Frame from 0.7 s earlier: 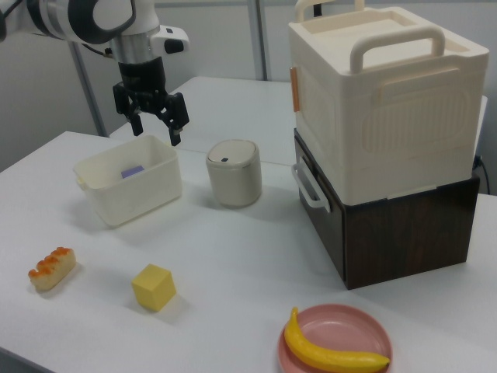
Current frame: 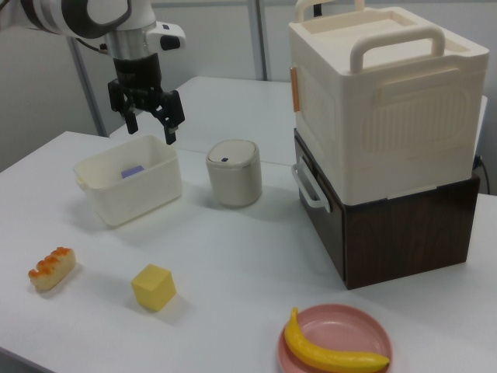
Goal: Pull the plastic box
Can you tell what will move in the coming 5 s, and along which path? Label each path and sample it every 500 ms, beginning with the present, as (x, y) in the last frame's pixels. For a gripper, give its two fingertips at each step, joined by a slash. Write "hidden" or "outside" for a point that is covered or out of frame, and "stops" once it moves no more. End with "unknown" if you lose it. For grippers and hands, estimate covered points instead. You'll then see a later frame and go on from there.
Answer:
white plastic box: (130, 180) (130, 180) (130, 180) (130, 180) (130, 180) (130, 180) (130, 180) (130, 180) (130, 180) (134, 184) (138, 190)
purple block: (134, 178) (134, 178) (134, 178) (134, 178) (134, 178) (134, 178) (134, 178) (134, 178) (134, 178) (138, 181) (143, 187)
gripper: (171, 142)/(136, 133) (168, 142)/(133, 133) (164, 141)/(129, 132) (149, 130)/(111, 126) (132, 144)/(96, 147) (128, 138)/(92, 147) (138, 148)/(105, 162) (142, 160)/(112, 177) (145, 166)/(116, 183) (152, 174)/(123, 191) (159, 183)/(129, 200)

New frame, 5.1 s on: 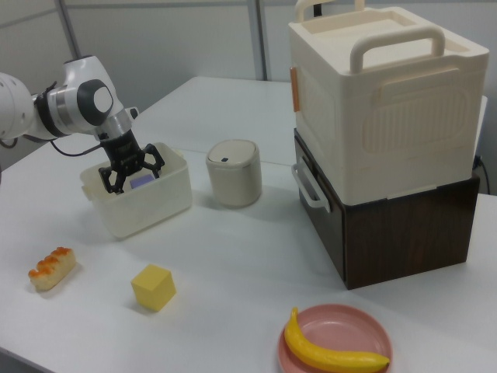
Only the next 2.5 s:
white plastic box: (139, 190) (143, 195) (147, 200) stops
purple block: (144, 187) (148, 192) (153, 196) stops
gripper: (159, 185)/(129, 201) (165, 192)/(133, 209) (167, 189)/(134, 205) (148, 157)/(114, 163) (151, 131)/(123, 129) (158, 144)/(131, 136)

